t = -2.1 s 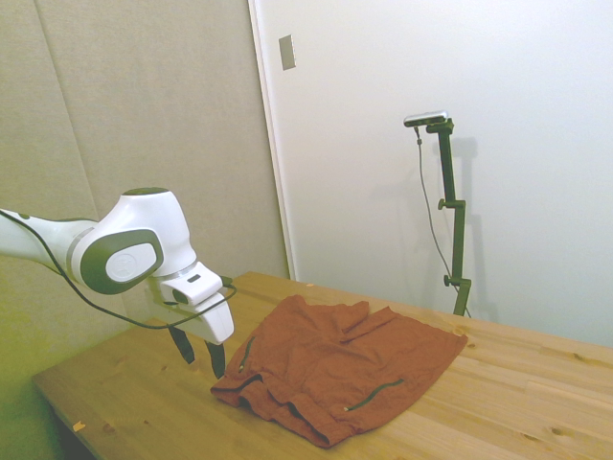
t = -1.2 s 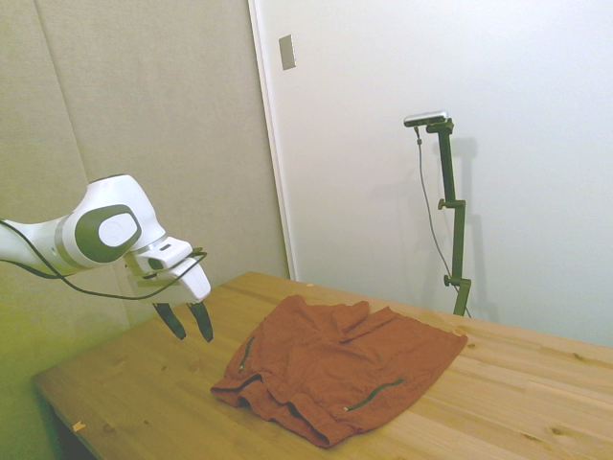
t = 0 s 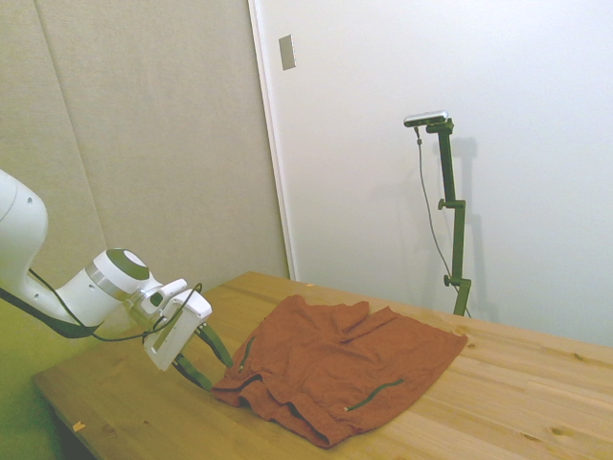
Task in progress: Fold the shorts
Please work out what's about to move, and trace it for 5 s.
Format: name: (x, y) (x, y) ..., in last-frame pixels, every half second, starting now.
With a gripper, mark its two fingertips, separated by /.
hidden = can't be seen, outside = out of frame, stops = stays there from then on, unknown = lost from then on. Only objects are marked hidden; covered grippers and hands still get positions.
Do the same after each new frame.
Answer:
rust-orange shorts: (337, 366) (338, 366) (338, 366) (339, 366) (340, 365) (343, 366) (347, 368) (351, 369) stops
gripper: (229, 365)/(211, 386) (237, 367)/(219, 390) (237, 372)/(224, 387) (236, 374)/(229, 381) (235, 369)/(235, 370) (236, 348)/(236, 348) (256, 310)/(256, 310) (284, 345)/(284, 345) (311, 396)/(311, 396) (323, 405)/(319, 403) (339, 439)/(326, 426)

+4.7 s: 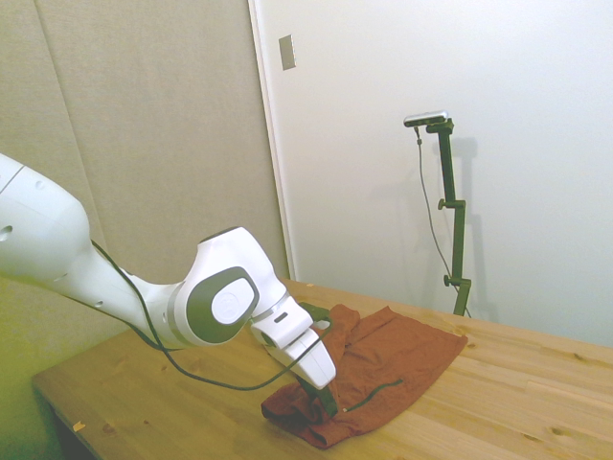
gripper: (331, 411)/(324, 405) (342, 446)/(323, 427) (324, 374)/(298, 372) (269, 315)/(248, 336) (261, 326)/(239, 345) (267, 329)/(245, 348) (282, 327)/(261, 345) (286, 330)/(270, 343) (284, 336)/(277, 343) (286, 332)/(286, 332) (322, 290)/(322, 290)

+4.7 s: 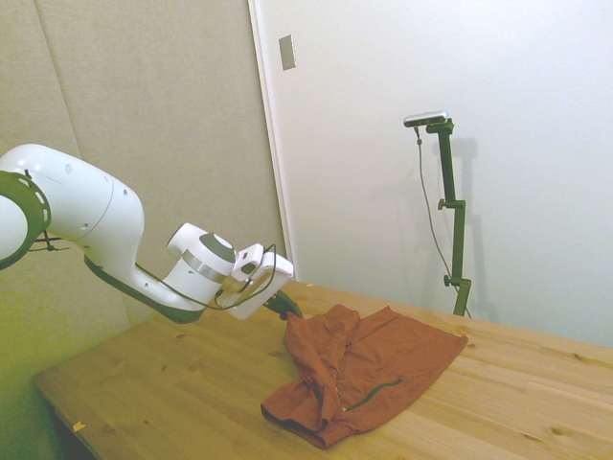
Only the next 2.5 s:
rust-orange shorts: (362, 370) (366, 371) (370, 371) (374, 372) (376, 374) (378, 376)
gripper: (302, 310)/(302, 310) (338, 280)/(338, 280) (382, 275)/(382, 275) (442, 300)/(442, 300) (453, 292)/(444, 297) (361, 313)/(336, 312)

